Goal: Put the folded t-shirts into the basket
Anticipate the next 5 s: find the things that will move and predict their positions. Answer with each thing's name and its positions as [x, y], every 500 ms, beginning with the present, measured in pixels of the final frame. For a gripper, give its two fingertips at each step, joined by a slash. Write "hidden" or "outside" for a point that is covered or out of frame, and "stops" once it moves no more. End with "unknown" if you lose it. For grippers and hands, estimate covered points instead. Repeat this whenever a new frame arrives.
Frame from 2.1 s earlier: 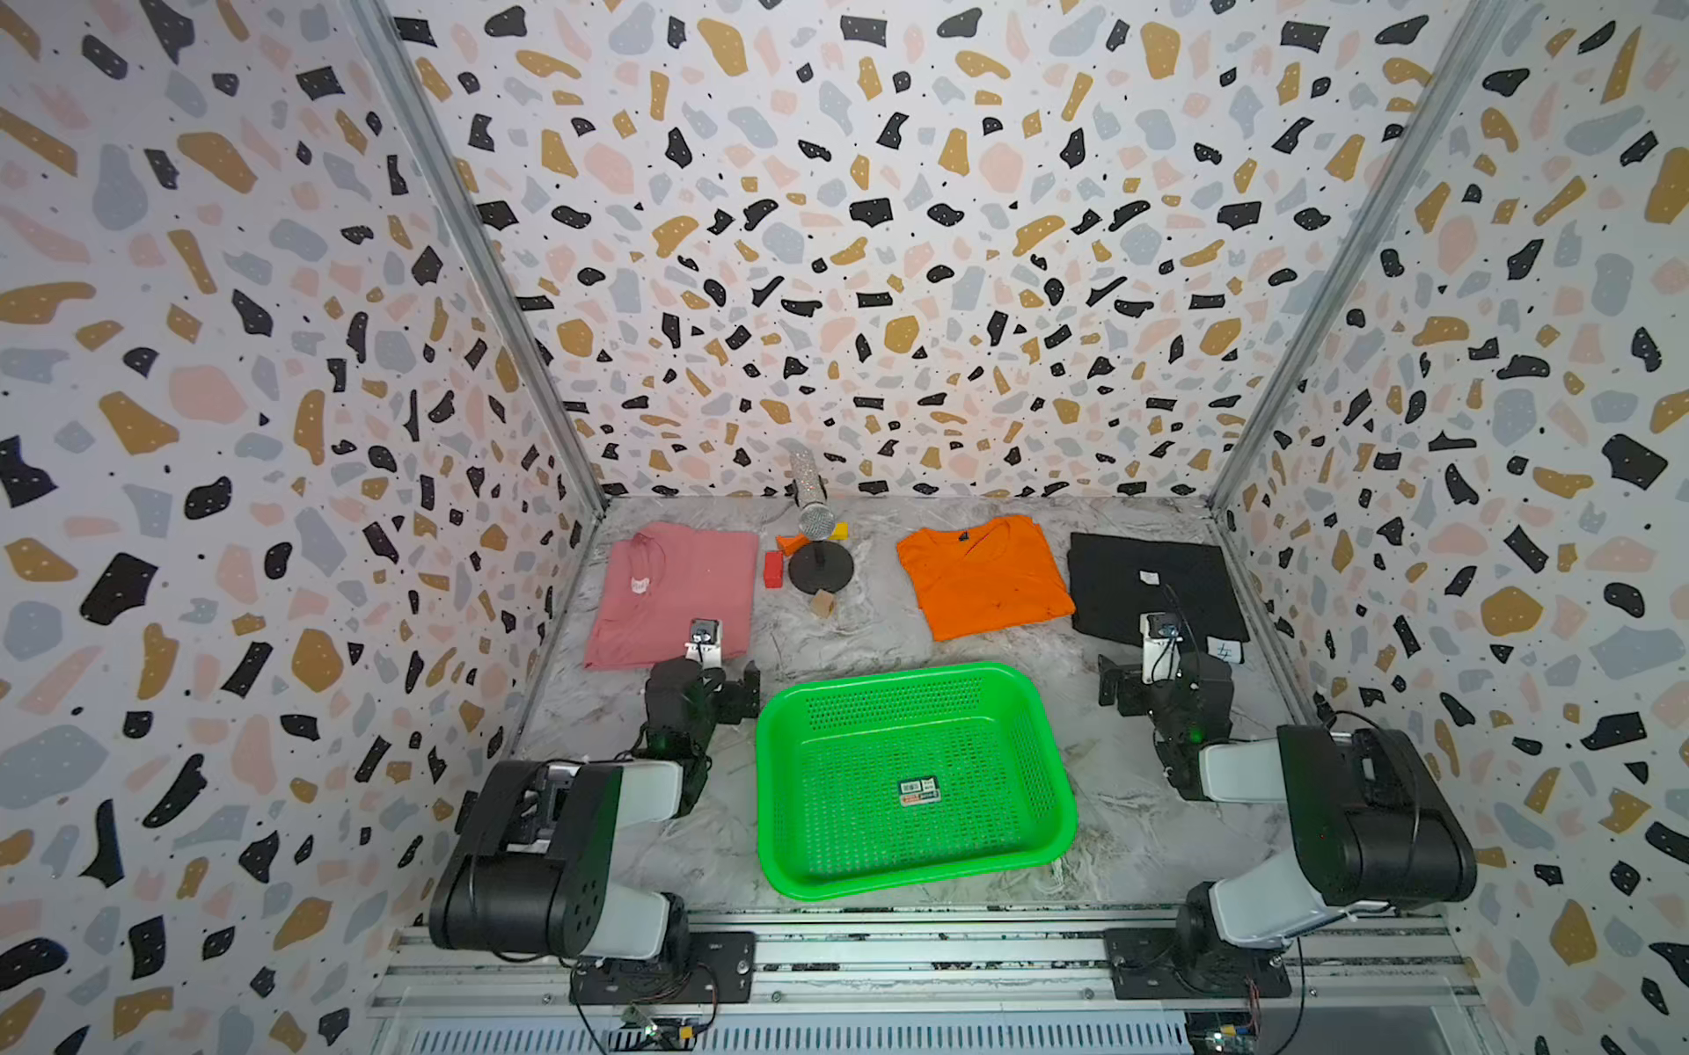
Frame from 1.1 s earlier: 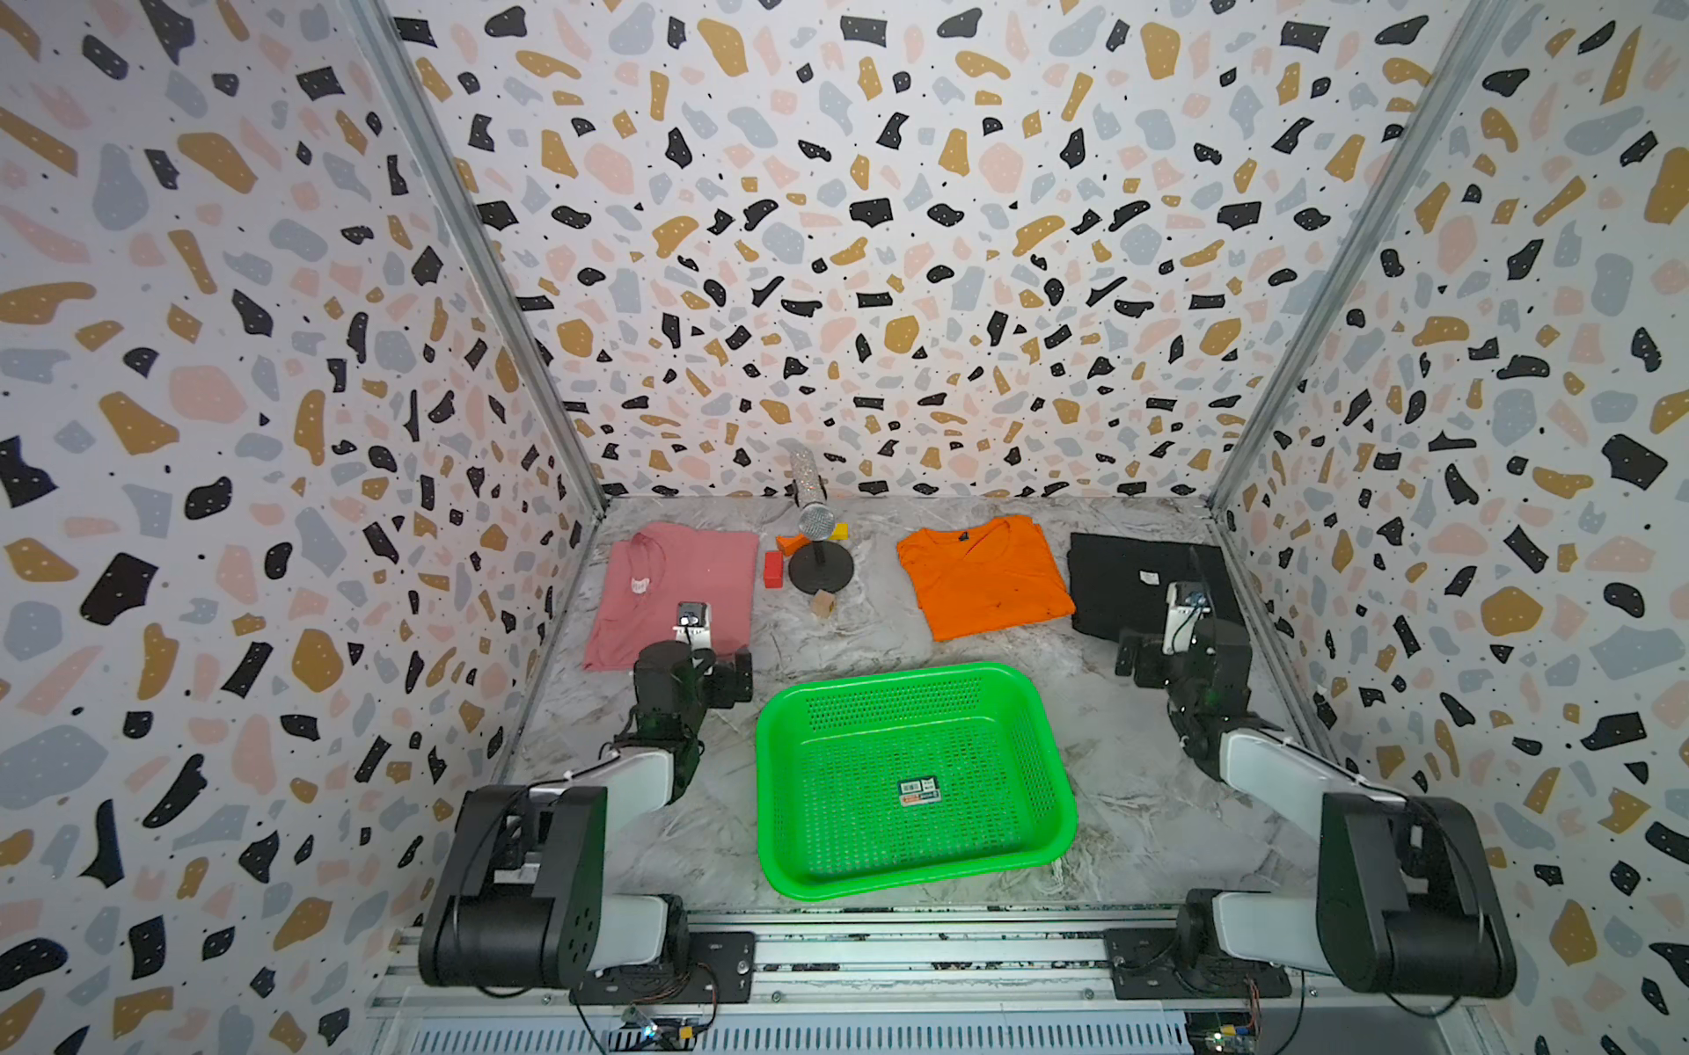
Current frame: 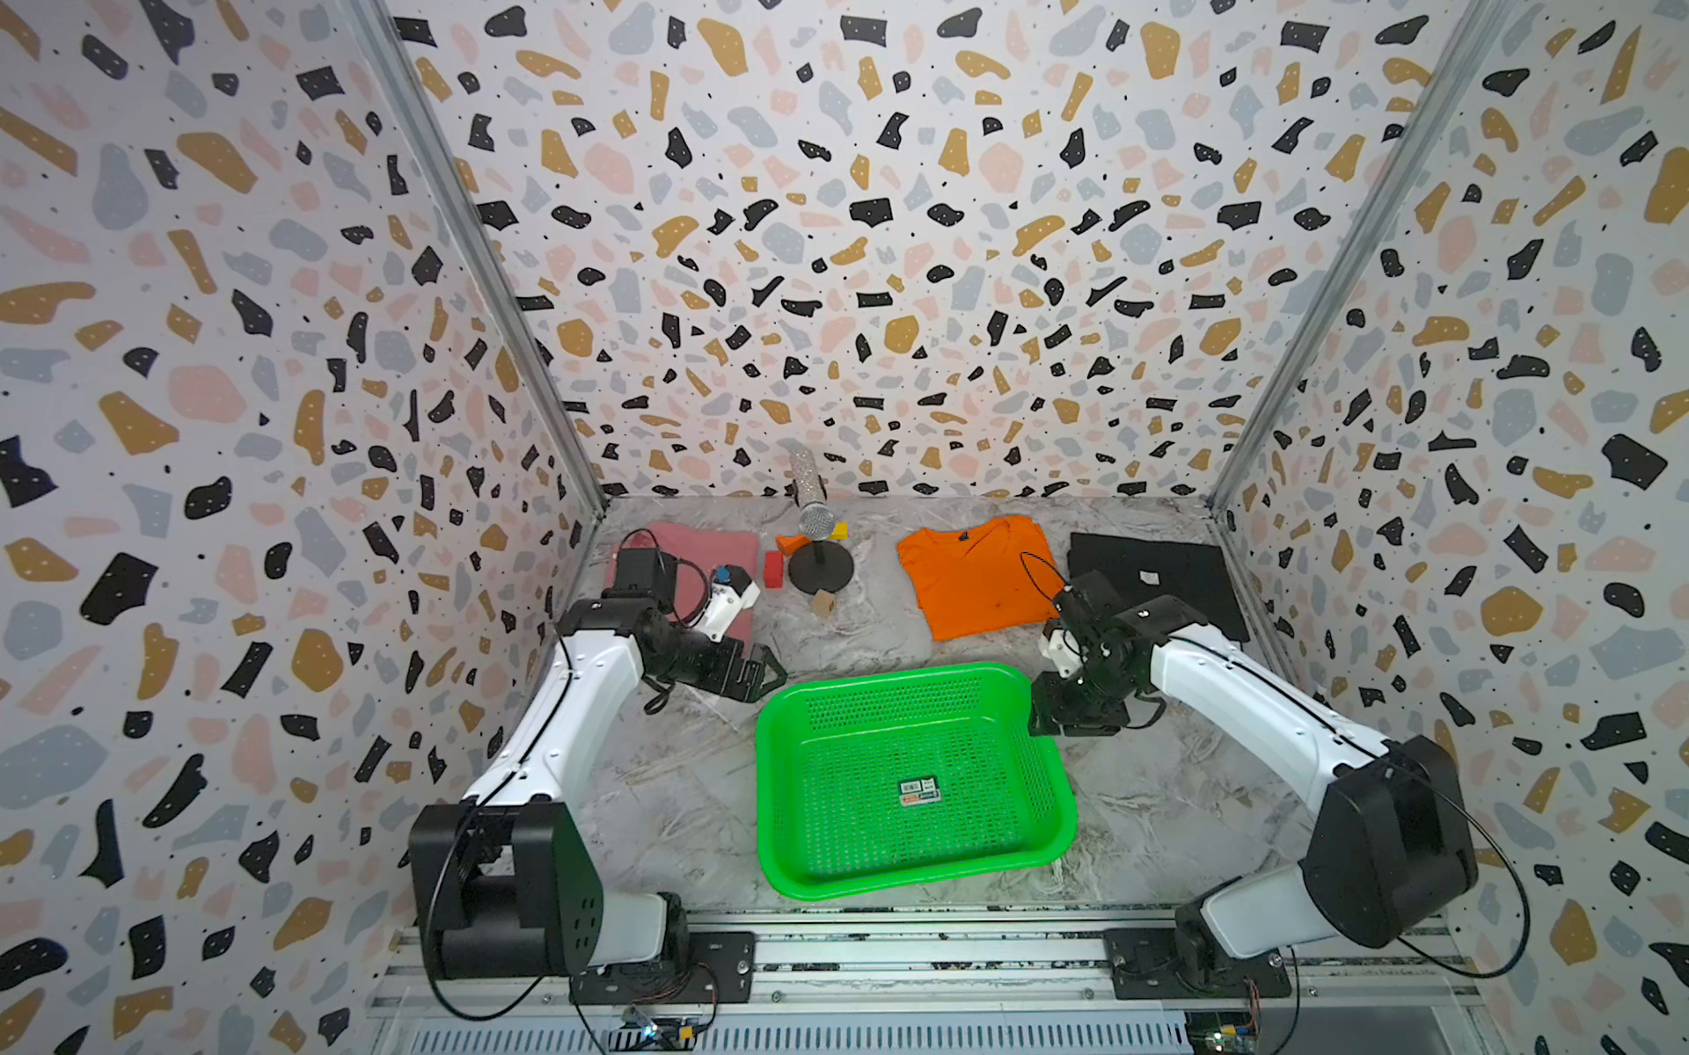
orange t-shirt: [984, 575] [984, 575] [984, 575] [984, 575] [983, 575] [967, 587] [951, 605] stops
left gripper: [786, 670]/[765, 699] [791, 687]/[771, 711] [817, 682]/[798, 704] [866, 661]/[845, 685] [909, 617]/[889, 644] [936, 591]/[918, 620] [940, 595]/[921, 624] [945, 600]/[926, 629] [958, 595]/[940, 624] [971, 591]/[953, 620] [1000, 603]/[979, 630]
right gripper: [1035, 707]/[1035, 733] [1042, 728]/[1050, 753] [1051, 685]/[1058, 711] [1047, 583]/[1047, 612] [1020, 581]/[1020, 602] [986, 598]/[988, 612] [988, 608]/[992, 619] [1030, 584]/[1033, 594] stops

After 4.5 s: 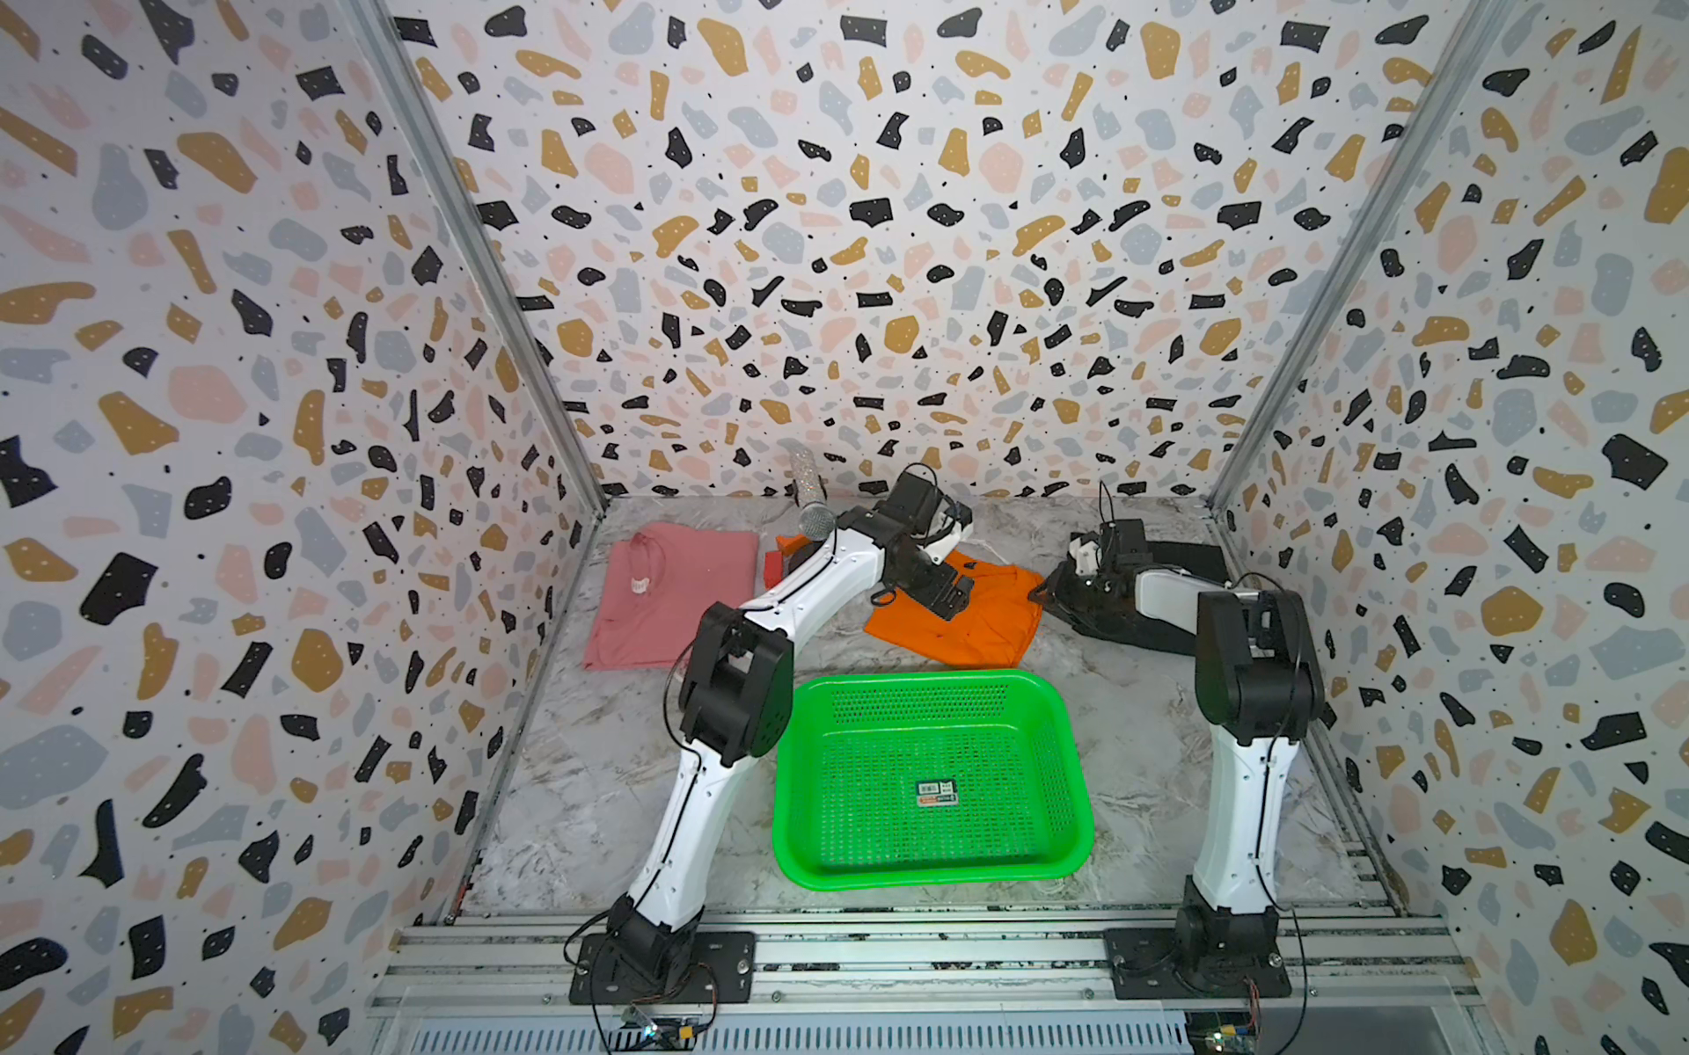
orange t-shirt: [961, 609] [963, 611] [966, 612] [971, 612] [979, 609] [982, 611] [986, 612] [997, 616] [1011, 623] [1035, 635] [1042, 638]
left gripper: [971, 591]/[953, 620] [1000, 603]/[979, 630] [1029, 615]/[1005, 641] [1048, 609]/[1021, 636] [1045, 620]/[1019, 646] [1061, 626]/[1035, 651] [1070, 625]/[1045, 649] [1063, 608]/[1041, 634] [1091, 631]/[1067, 655] [1085, 639]/[1058, 660] [1081, 660]/[1052, 678]
right gripper: [1032, 591]/[1037, 599] [1033, 588]/[1038, 597] [1035, 586]/[1040, 596] [1040, 588]/[1045, 599] [1048, 593]/[1053, 604] [1058, 593]/[1063, 604] [1066, 588]/[1071, 599] [1068, 567]/[1071, 580] [1081, 583]/[1087, 593] [1109, 609]/[1115, 621] [1119, 623]/[1125, 640]

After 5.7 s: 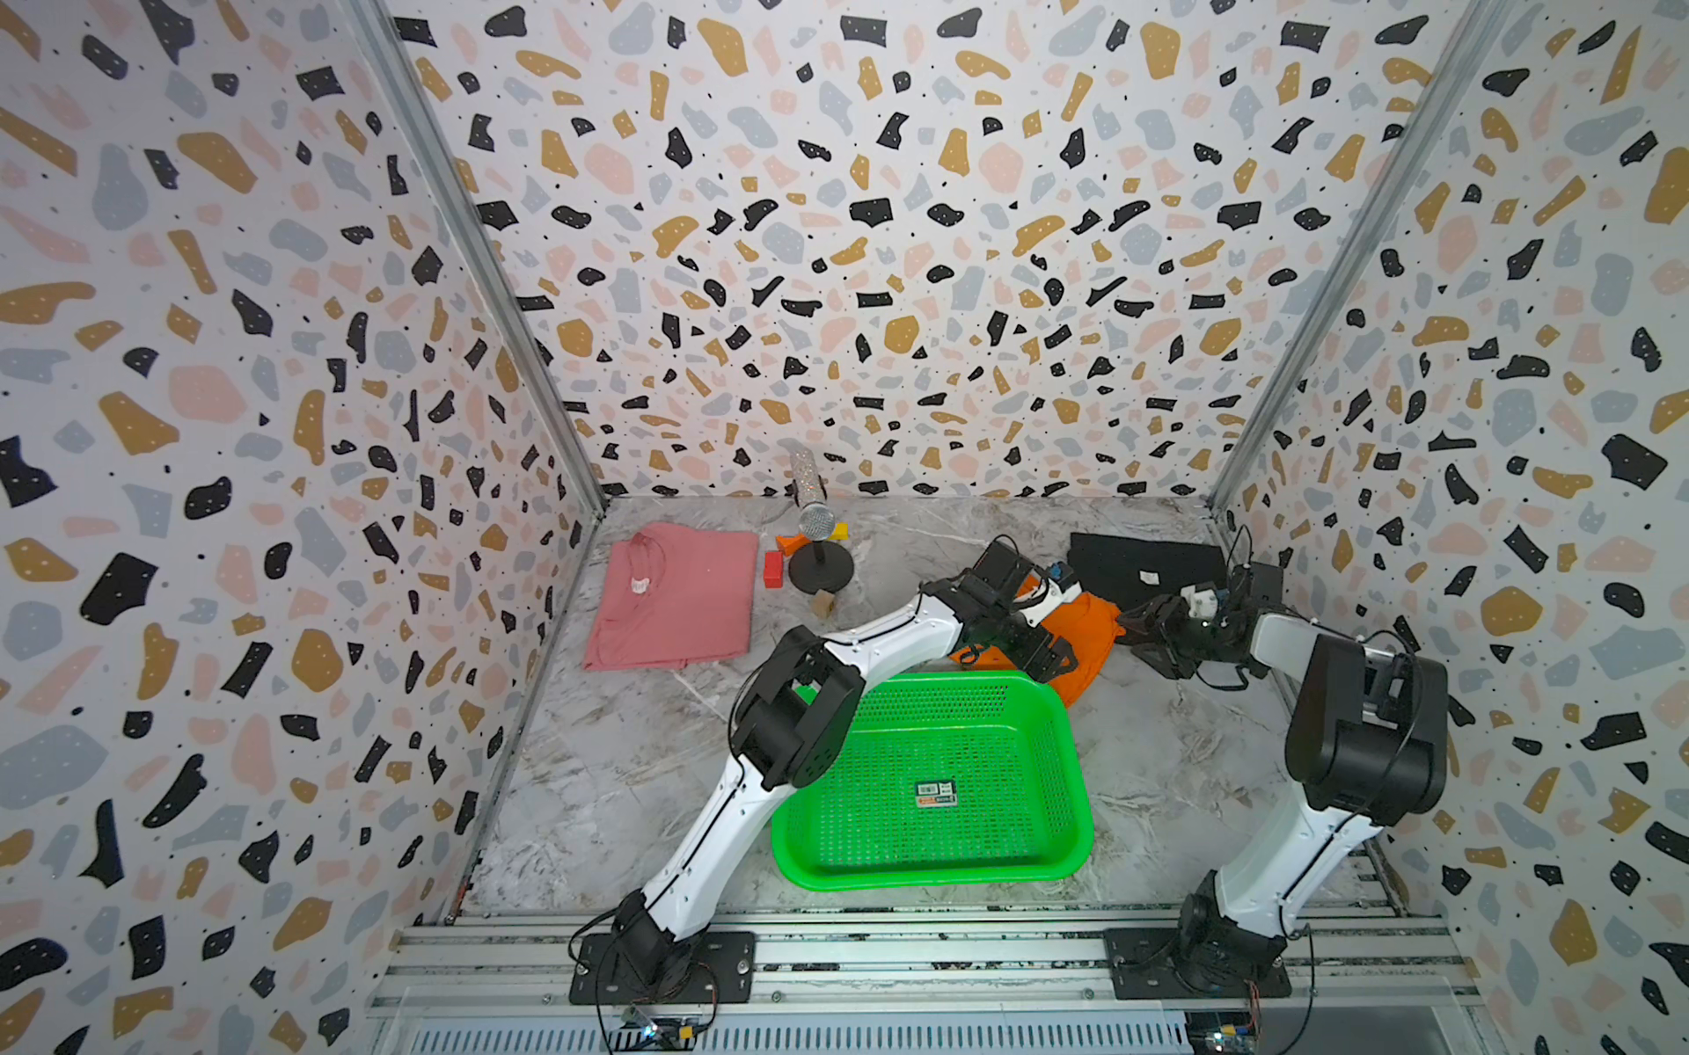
orange t-shirt: [1042, 638] [1042, 638] [1042, 638] [1042, 638] [1042, 638] [1042, 638] [1035, 638] [1034, 635] [1045, 638] [1057, 650] [1088, 685]
left gripper: [1077, 662]/[1050, 680] [1074, 662]/[1050, 680] [1074, 662]/[1050, 680] [1074, 662]/[1050, 680] [1074, 662]/[1050, 680] [1074, 662]/[1050, 680] [1071, 637]/[1046, 657] [1039, 590]/[1017, 612] [1019, 576]/[995, 600] [1031, 577]/[995, 598] [1046, 594]/[1007, 611]
right gripper: [1119, 615]/[1129, 646] [1116, 605]/[1124, 638] [1114, 607]/[1122, 639] [1112, 599]/[1120, 625] [1114, 597]/[1122, 616] [1107, 599]/[1115, 614] [1102, 597]/[1108, 609] [1096, 590]/[1101, 599] [1101, 590]/[1106, 600] [1117, 617]/[1124, 629] [1162, 665]/[1167, 678]

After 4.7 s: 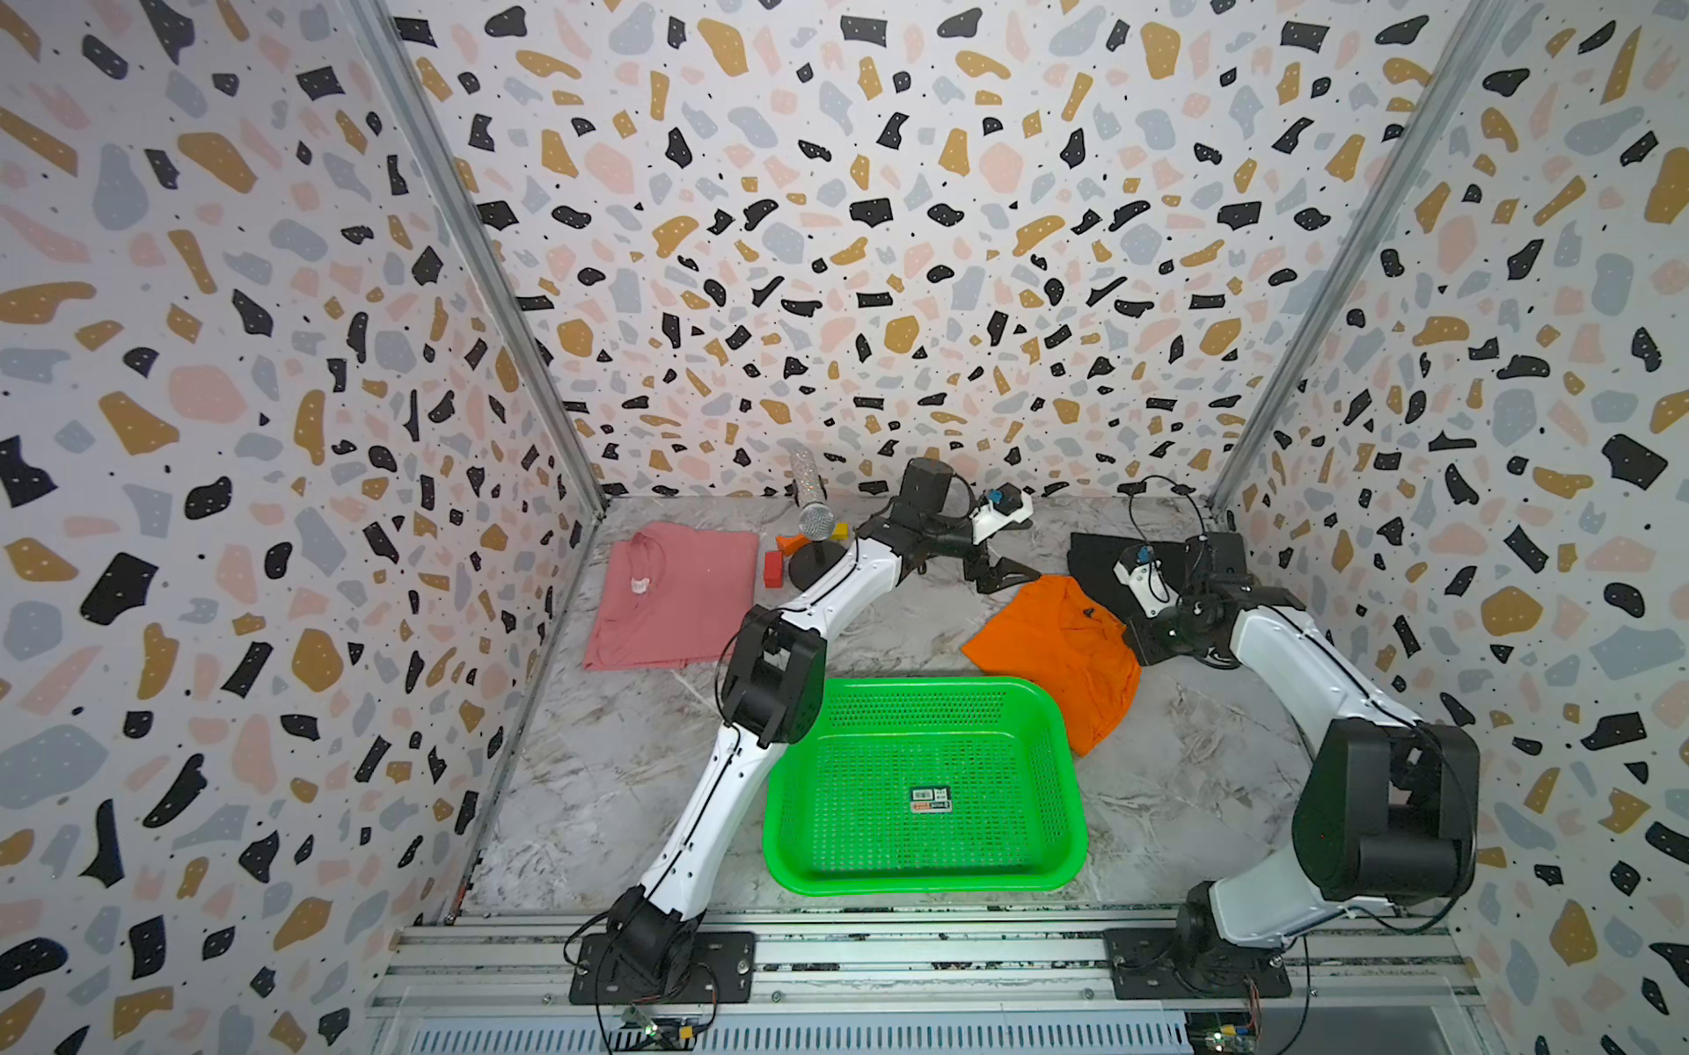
orange t-shirt: [1061, 657] [1106, 704] [1082, 702] [1079, 702] [1079, 702] [1077, 702] [1070, 702] [1065, 723] [1068, 732] stops
green plastic basket: [926, 783] [926, 783] [926, 783] [926, 783] [926, 783] [905, 754] [824, 728] [808, 723] stops
left gripper: [1040, 575]/[998, 593] [1050, 607]/[1013, 622] [1087, 622]/[1058, 641] [1064, 630]/[1035, 646] [926, 675]/[908, 688] [889, 673]/[871, 686] [806, 659]/[787, 673] [833, 648]/[809, 659] [1018, 676]/[987, 686] [1057, 711]/[1031, 723] [1049, 699]/[1026, 712]
right gripper: [1124, 633]/[1132, 646] [1188, 686]/[1190, 699] [1169, 712]/[1172, 725] [1164, 715]/[1166, 725] [1161, 712]/[1164, 723] [1161, 712]/[1164, 723] [1150, 710]/[1155, 720] [1144, 747]/[1149, 758] [1153, 755]/[1159, 765] [1158, 740]/[1163, 750] [1154, 730]/[1159, 740]

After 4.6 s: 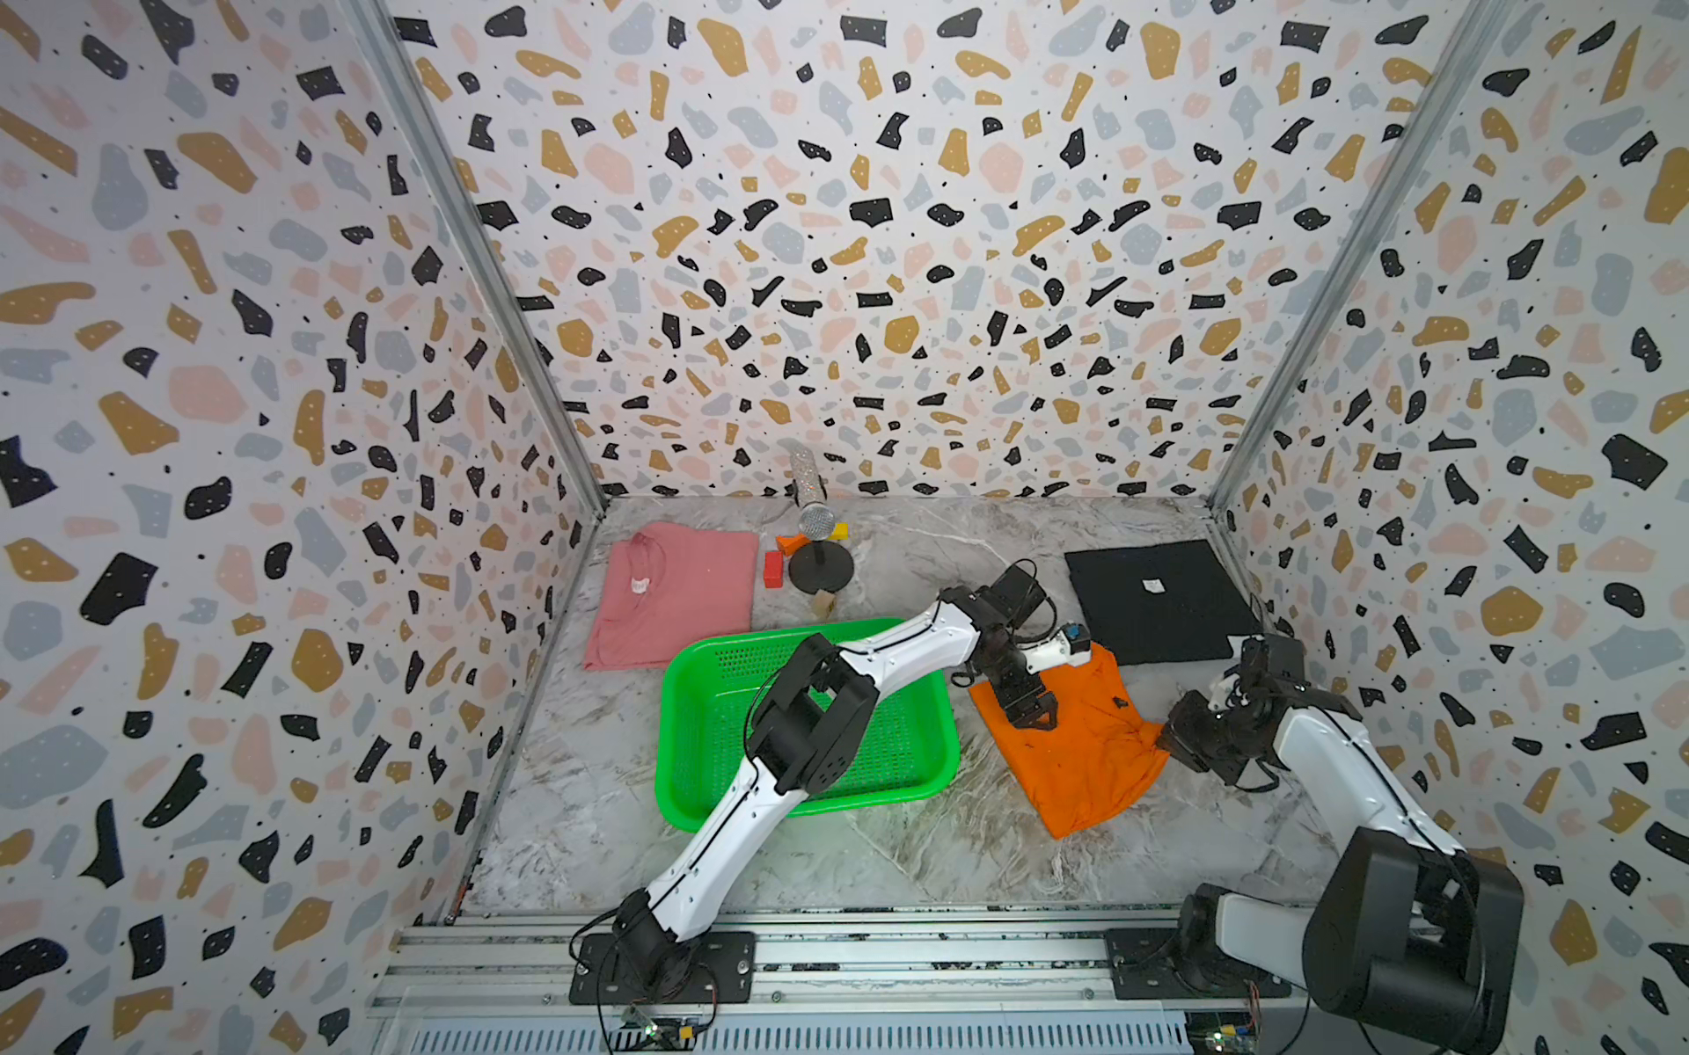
orange t-shirt: [1072, 736] [1069, 744] [1067, 751] [1065, 754] [1064, 754] [1066, 752] [1071, 747] [1078, 708] [1063, 658] [955, 649] [852, 693]
left gripper: [1056, 717]/[1032, 731] [1047, 694]/[1024, 708] [1038, 671]/[1016, 684] [1036, 665]/[1018, 676] [1039, 669]/[1025, 678] [1037, 671]/[1030, 677] [1037, 668]/[1031, 673] [1050, 632]/[1045, 640] [1024, 592]/[1019, 600] [898, 586]/[893, 594] [789, 651]/[783, 659]
right gripper: [1158, 736]/[1164, 746] [1153, 728]/[1158, 739] [1148, 720]/[1153, 731] [1143, 717]/[1148, 727] [1138, 717]/[1144, 726] [1140, 711]/[1145, 719] [1147, 694]/[1152, 702] [1155, 660]/[1160, 668] [1146, 615]/[1148, 622] [1043, 598]/[1046, 606] [931, 622]/[935, 630]

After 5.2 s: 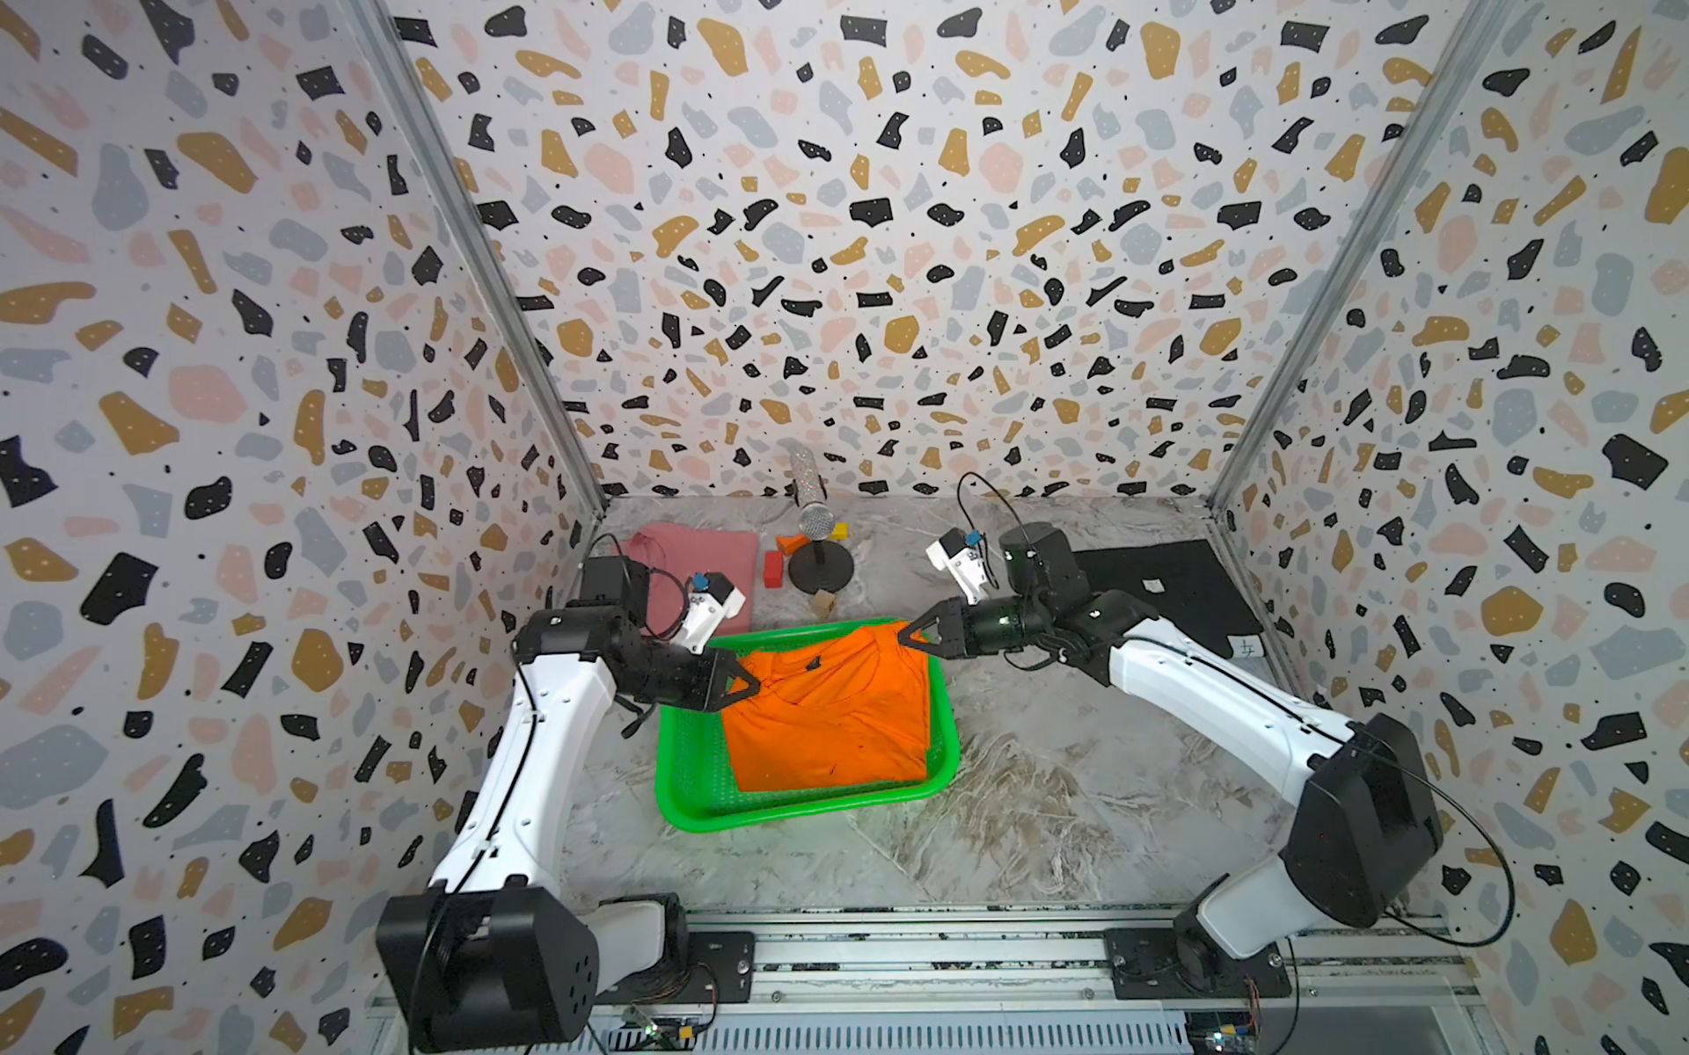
orange t-shirt: [826, 712] [811, 721] [801, 728] [808, 728] [813, 728] [880, 782] [938, 823] stops
green plastic basket: [808, 723] [808, 723] [808, 722] [809, 721] [810, 720] [883, 773] [946, 813] stops
pink t-shirt: [673, 596] [673, 596] [673, 596] [673, 596] [673, 596] [673, 596] [673, 596] [673, 596] [673, 596] [673, 622] [673, 649]
left gripper: [760, 683]/[755, 691] [745, 686]/[740, 694] [731, 685]/[726, 696] [719, 669]/[713, 692] [702, 644]/[697, 678] [701, 620]/[697, 659] [702, 600]/[699, 642] [715, 594]/[709, 635] [728, 591]/[718, 628] [692, 648]/[676, 682] [656, 706]/[634, 736]
right gripper: [897, 633]/[903, 641] [883, 645]/[888, 653] [876, 655]/[882, 665] [903, 657]/[909, 679] [924, 675]/[934, 704] [993, 725]/[1005, 754] [1052, 766]/[1066, 795] [1064, 735]/[1077, 765] [1066, 670]/[1077, 702] [1003, 641]/[1019, 672] [939, 612]/[962, 642]

